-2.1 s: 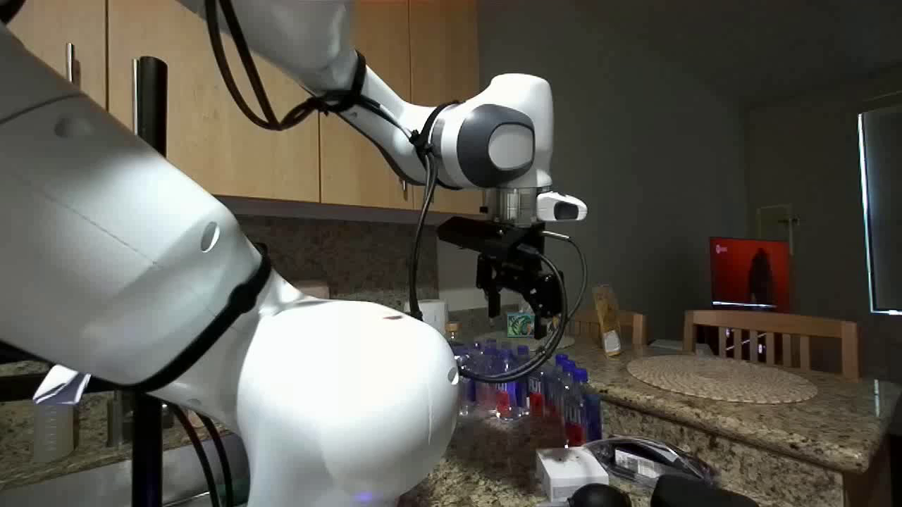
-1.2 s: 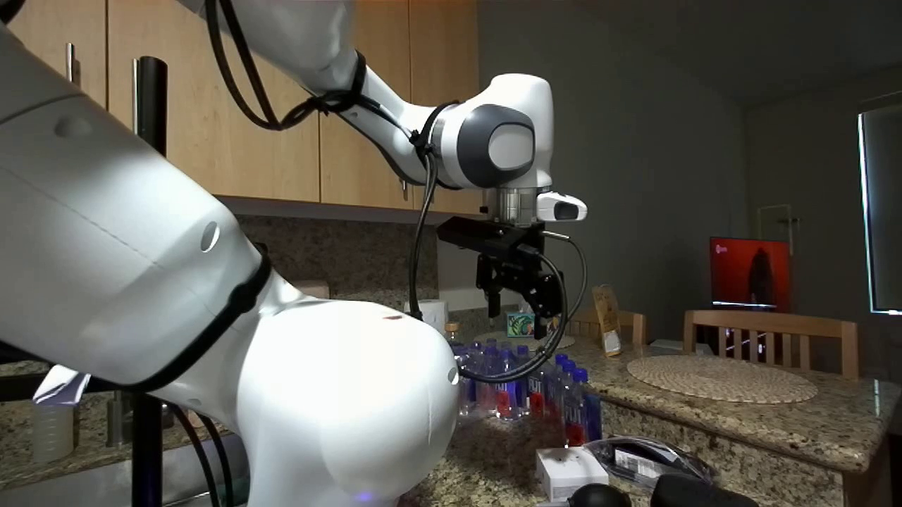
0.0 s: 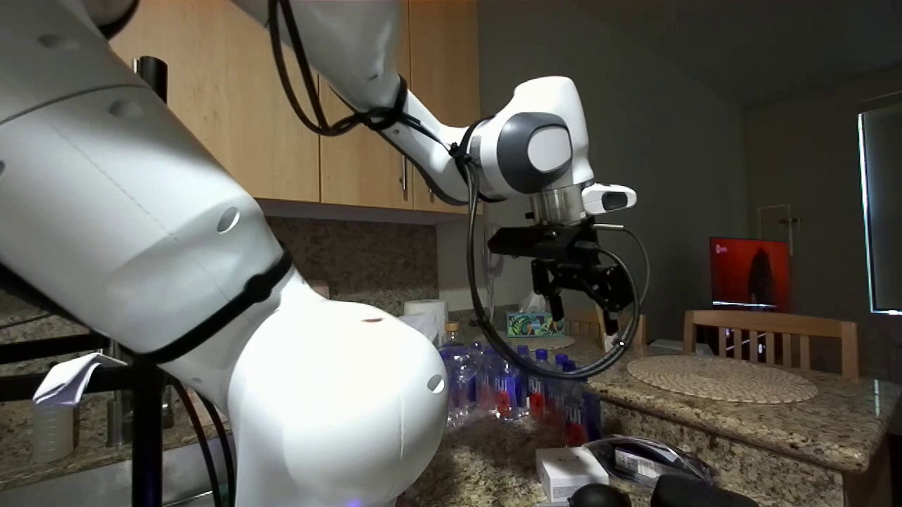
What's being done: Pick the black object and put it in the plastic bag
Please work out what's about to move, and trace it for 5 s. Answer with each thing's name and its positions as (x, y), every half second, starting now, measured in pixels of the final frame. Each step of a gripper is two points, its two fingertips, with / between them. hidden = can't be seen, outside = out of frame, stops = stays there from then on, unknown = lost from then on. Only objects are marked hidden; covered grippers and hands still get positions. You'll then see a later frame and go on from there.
gripper: (611, 333)/(562, 321) (601, 377)/(556, 363) (574, 398)/(547, 376) (569, 423)/(549, 396) (570, 429)/(551, 401) (566, 454)/(550, 424) (572, 474)/(558, 442) (585, 489)/(574, 456) (599, 500)/(589, 465) outside/(596, 485) outside/(598, 479)

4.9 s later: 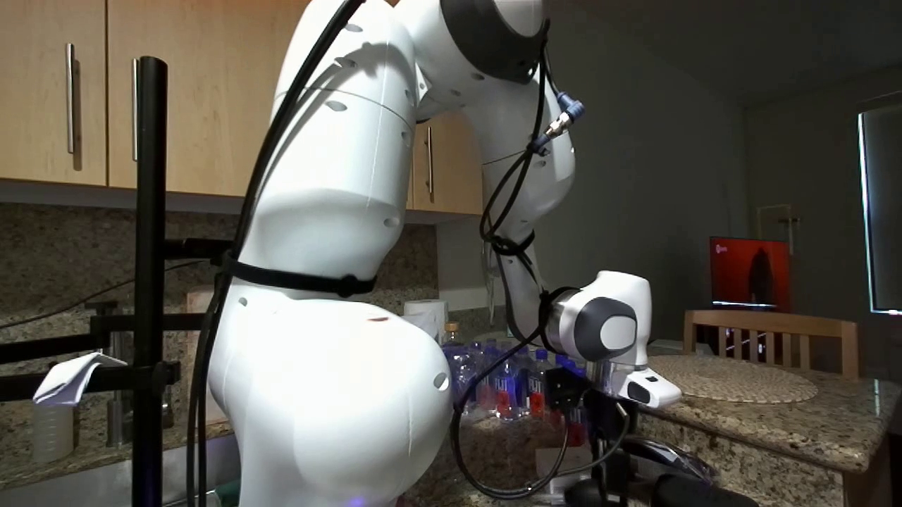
round black object: (593, 497) (593, 496) (595, 496) (607, 488) (622, 468) (618, 453) (621, 448) (641, 447) (663, 449) (676, 441) (675, 428)
clear plastic bag with purple label: (648, 465) (648, 465) (648, 465) (649, 465) (652, 465) (653, 464) (653, 462) (655, 457) (660, 456) (667, 450) (672, 440)
gripper: outside/(599, 480) outside/(591, 482) outside/(594, 495) (602, 498)/(600, 493) (626, 467)/(625, 463) (616, 454)/(615, 450) (623, 450)/(621, 446) (645, 441)/(643, 437) (657, 450)/(656, 447) (677, 441)/(676, 438) (686, 423)/(685, 420)

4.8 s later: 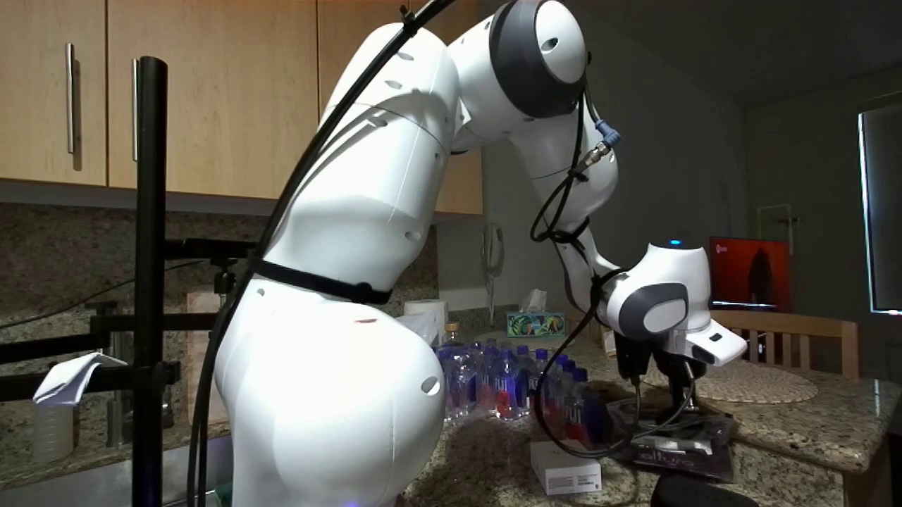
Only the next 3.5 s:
round black object: (675, 430) (674, 425) (673, 420) (664, 420) (662, 442) (662, 463) stops
clear plastic bag with purple label: (672, 441) (672, 438) (671, 436) (668, 436) (662, 448) (657, 461) stops
gripper: (684, 427)/(683, 424) (687, 422)/(686, 416) (685, 429)/(678, 407) (676, 417)/(667, 391) (671, 410)/(661, 378) (664, 398)/(651, 368) (629, 379)/(608, 356) (625, 347)/(590, 338)

